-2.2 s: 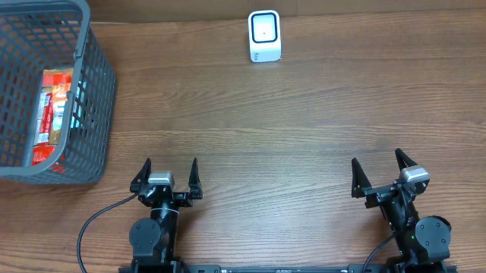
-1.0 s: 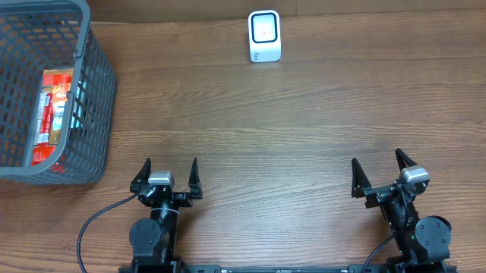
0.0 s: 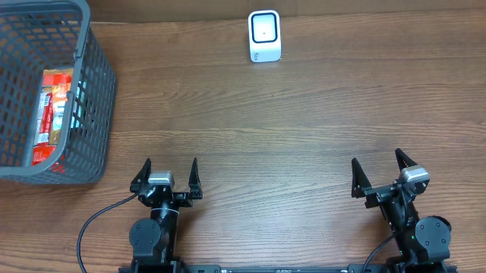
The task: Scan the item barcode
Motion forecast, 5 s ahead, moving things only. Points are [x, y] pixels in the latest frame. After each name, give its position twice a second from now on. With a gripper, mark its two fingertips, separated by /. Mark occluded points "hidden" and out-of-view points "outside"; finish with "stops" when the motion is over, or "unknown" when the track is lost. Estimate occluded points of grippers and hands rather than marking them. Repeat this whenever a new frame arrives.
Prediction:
robot's left gripper: [152, 160]/[192, 161] [152, 160]/[192, 161] [152, 160]/[192, 161] [152, 160]/[192, 161] [152, 160]/[192, 161] [152, 160]/[192, 160] [156, 161]/[195, 163] [163, 172]/[202, 175] [179, 161]/[217, 163] [177, 131]/[214, 127] [114, 74]/[157, 60]

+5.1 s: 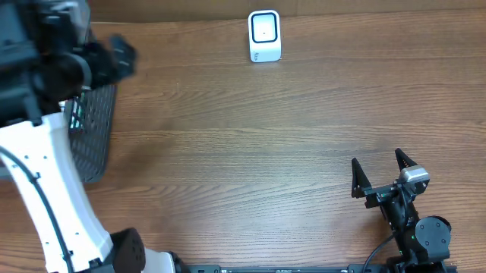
teal wipes packet: [68, 108] [68, 108] [68, 108] [68, 108] [68, 108] [68, 108] [68, 108] [70, 106] [71, 103] [68, 99] [35, 73]
small orange tissue pack: [62, 97] [62, 97] [62, 97] [62, 97] [62, 97] hidden hidden hidden hidden [61, 87] hidden
robot's left gripper: [89, 71]/[130, 52] outside/[35, 57] [13, 101]/[49, 73] [26, 107]/[61, 82] [38, 108]/[71, 89] [61, 111]/[92, 97] [68, 115]/[98, 102] [72, 116]/[98, 104] [76, 114]/[92, 107] [73, 115]/[90, 108] [29, 83]/[48, 72]

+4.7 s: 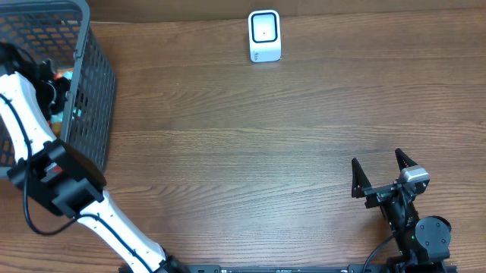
teal wipes packet: [65, 96] [15, 58] [68, 67] [160, 84] [258, 118] [300, 142] [309, 146] stops
small orange tissue pack: [61, 87] hidden [53, 59] [153, 74] [260, 111] hidden hidden hidden hidden [308, 142] [308, 142]
robot's left gripper: [66, 109]/[82, 100] [7, 71]/[29, 57] [61, 76]/[86, 66] [153, 90]/[179, 89] [249, 122]/[270, 125] [293, 150]/[312, 156] [296, 148]/[315, 154] [295, 150]/[314, 156] [288, 153]/[322, 164] [298, 119]/[335, 132] [273, 129]/[295, 138]

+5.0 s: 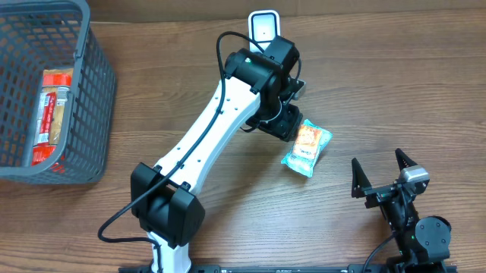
small orange tissue pack: [308, 142] [308, 142] [308, 142] [308, 142] [308, 142] [308, 142] [308, 142] [308, 142] [308, 140] [277, 133] hidden
robot's left gripper: [273, 129]/[295, 138] [290, 137]/[303, 142] [299, 140]/[305, 142] [299, 140]/[306, 142] [304, 139]/[304, 139] [292, 125]/[306, 129] [293, 134]/[305, 137] [295, 140]/[307, 144] [303, 143]/[303, 143] [280, 129]/[280, 129] [234, 124]/[234, 124]

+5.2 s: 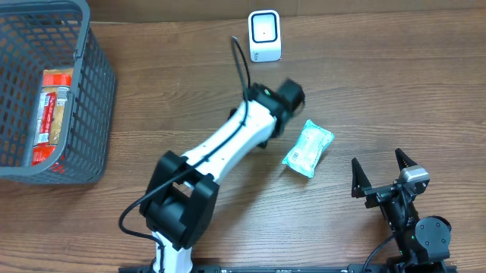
small orange tissue pack: hidden hidden hidden hidden [240, 134] [238, 135] [235, 136] hidden hidden hidden [219, 144]
robot's left gripper: [233, 134]/[233, 134] [229, 143]/[230, 143] [231, 143]/[231, 143] [233, 144]/[233, 144] [230, 143]/[231, 144] [227, 144]/[234, 146] [230, 146]/[235, 148] [238, 140]/[246, 143] [217, 131]/[229, 131] [226, 140]/[227, 140] [225, 143]/[226, 143]

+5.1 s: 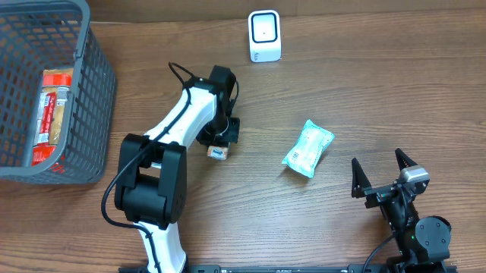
small orange tissue pack: [219, 144] [224, 145] [228, 146] [229, 146] [229, 146] [230, 146] [231, 146] [232, 146] [232, 147] [233, 147] [236, 147]
robot's left gripper: [225, 146]/[225, 146] [231, 150]/[232, 150] [237, 150]/[237, 150] [235, 144]/[237, 144] [236, 146]/[236, 146] [238, 148]/[238, 148] [239, 149]/[239, 149] [241, 141]/[243, 141] [241, 145]/[242, 145] [241, 148]/[242, 148] [246, 148]/[246, 148]

